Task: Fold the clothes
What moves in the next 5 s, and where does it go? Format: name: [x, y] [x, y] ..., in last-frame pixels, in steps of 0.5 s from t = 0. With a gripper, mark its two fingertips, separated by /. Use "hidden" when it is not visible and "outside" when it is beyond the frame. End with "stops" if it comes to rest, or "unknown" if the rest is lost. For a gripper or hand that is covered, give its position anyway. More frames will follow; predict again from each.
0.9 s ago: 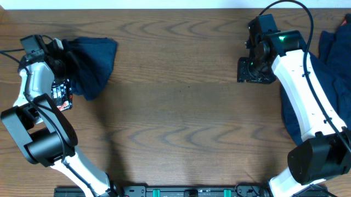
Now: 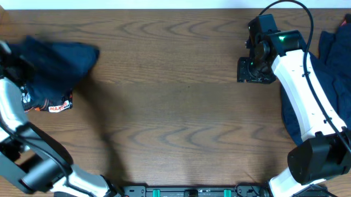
folded navy garment: [55, 69] [59, 77] stops
robot's left gripper: [23, 72]/[30, 67] [31, 83]/[48, 67] [12, 73]/[33, 54] [46, 102]/[60, 84] [41, 76]/[56, 58] [80, 40]/[102, 32] [94, 63]/[112, 53] [87, 39]/[106, 30] [119, 66]/[145, 66] [94, 88]/[126, 87] [78, 114]/[115, 114]
robot's right gripper: [239, 78]/[255, 80] [239, 78]/[255, 79] [239, 78]/[255, 79] [240, 80]/[255, 81] [242, 76]/[259, 77] [245, 73]/[261, 75] [245, 74]/[262, 76] [247, 70]/[267, 73] [248, 59]/[270, 60] [266, 70]/[288, 72] [269, 120]/[304, 123]

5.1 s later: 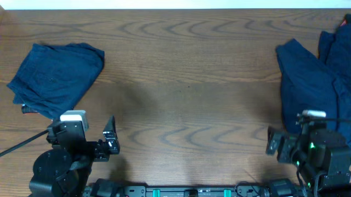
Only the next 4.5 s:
robot's left gripper: [77, 117]/[114, 116] [77, 118]/[114, 118] [77, 118]/[114, 118] [77, 118]/[114, 118] [77, 118]/[114, 118] [77, 118]/[114, 118] [78, 123]/[113, 122] [87, 113]/[117, 109] [94, 113]/[122, 109] [94, 113]/[122, 109]
robot's right gripper: [269, 129]/[304, 133] [269, 133]/[304, 137] [273, 119]/[308, 121] [262, 105]/[295, 105] [256, 109]/[287, 109] stops

